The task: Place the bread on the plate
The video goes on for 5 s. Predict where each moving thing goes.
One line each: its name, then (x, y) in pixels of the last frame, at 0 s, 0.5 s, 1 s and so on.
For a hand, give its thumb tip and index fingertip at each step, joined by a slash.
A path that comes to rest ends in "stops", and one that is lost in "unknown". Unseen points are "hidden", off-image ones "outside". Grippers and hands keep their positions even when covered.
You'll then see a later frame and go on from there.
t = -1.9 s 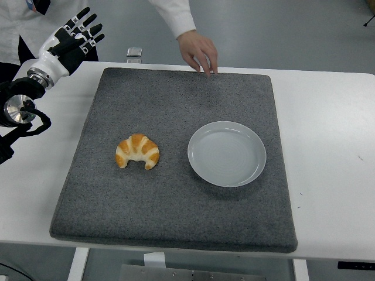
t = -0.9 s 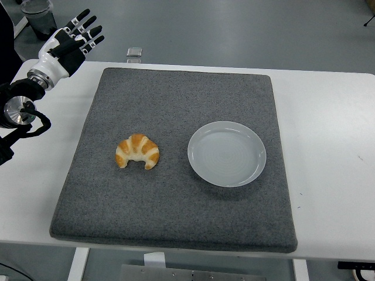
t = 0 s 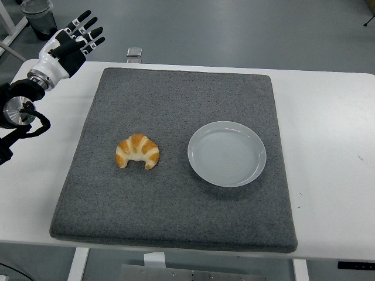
croissant bread: (137, 150) (137, 150) (137, 150) (137, 150) (137, 150) (137, 150) (137, 150) (137, 150) (140, 148) (138, 133) (121, 88)
black and white robot hand: (84, 43)/(90, 12) (114, 28)/(102, 3) (140, 51)/(135, 8) (151, 94)/(167, 45) (136, 135)/(165, 93) (130, 161)/(163, 124) (137, 165)/(166, 129) (143, 164)/(165, 135) (146, 158)/(162, 142) (145, 142)/(159, 128) (128, 99)/(143, 84)

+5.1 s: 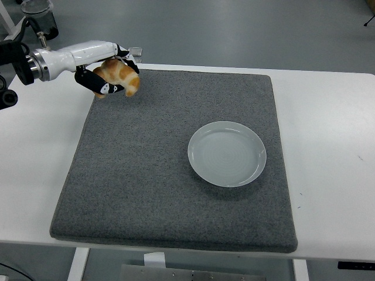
croissant bread: (116, 77) (130, 37) (161, 23) (210, 55) (235, 103) (227, 137) (227, 151) (231, 148) (230, 144) stops
black and white robot hand: (124, 88)/(138, 73) (138, 49)/(154, 31) (169, 36)/(187, 18) (216, 66)/(236, 52) (240, 113)/(261, 101) (230, 146)/(249, 136) (231, 159)/(249, 150) (234, 157)/(252, 146) (231, 159)/(256, 138) (232, 148)/(261, 113) (223, 87)/(236, 42)

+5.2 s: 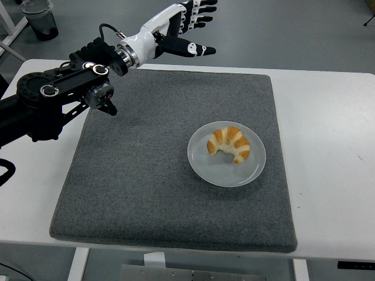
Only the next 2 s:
black and white robot hand: (215, 51)/(217, 1) (150, 7)/(132, 0) (125, 7)/(105, 0) (118, 18)/(104, 3) (121, 30)/(108, 15)

